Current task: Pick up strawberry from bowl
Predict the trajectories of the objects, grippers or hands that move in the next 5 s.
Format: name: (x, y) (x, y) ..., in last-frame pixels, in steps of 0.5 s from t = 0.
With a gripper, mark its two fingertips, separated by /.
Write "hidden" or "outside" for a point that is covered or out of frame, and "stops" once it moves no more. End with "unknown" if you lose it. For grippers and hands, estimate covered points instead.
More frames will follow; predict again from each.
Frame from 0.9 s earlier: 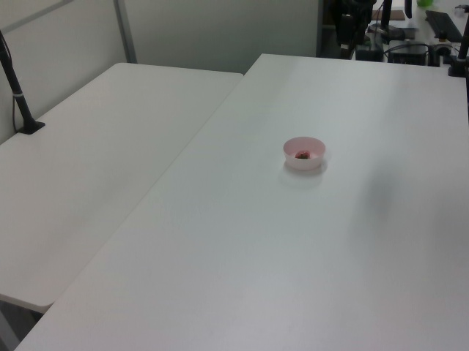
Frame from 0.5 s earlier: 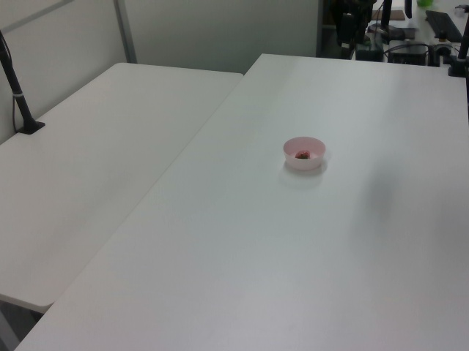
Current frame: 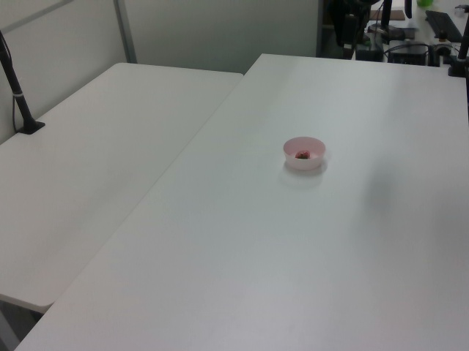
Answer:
red strawberry: (303, 156) (303, 156) (303, 156) (303, 156) (305, 156) (308, 154) (302, 150) stops
gripper: (357, 44)/(348, 58) (343, 69)/(343, 84) (318, 108)/(316, 123) (309, 135)/(297, 148) (319, 147)/(299, 157) (317, 157)/(301, 163) (311, 156)/(304, 159) (309, 149)/(303, 151) (311, 147)/(304, 149) (313, 143)/(300, 147) (310, 142)/(297, 147)

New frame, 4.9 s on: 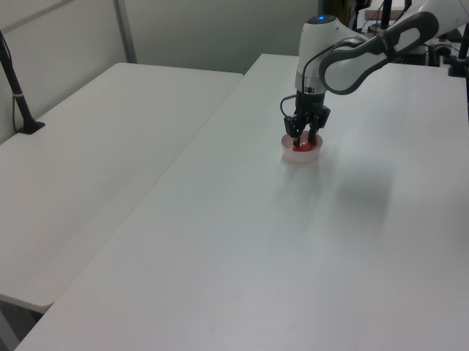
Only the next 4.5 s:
red strawberry: (303, 148) (300, 147) (302, 145) (306, 143) (308, 139) (308, 137) (321, 110) (351, 108) (370, 110) (375, 111)
pink bowl: (302, 146) (302, 146) (303, 145) (307, 143) (308, 140) stops
gripper: (311, 143)/(297, 147) (305, 141)/(299, 144) (310, 139)/(297, 145) (315, 143)/(298, 153) (310, 145)/(301, 151) (310, 142)/(301, 148) (330, 111)/(323, 117) (364, 99)/(362, 105) (376, 110)/(373, 116) (375, 87)/(363, 101)

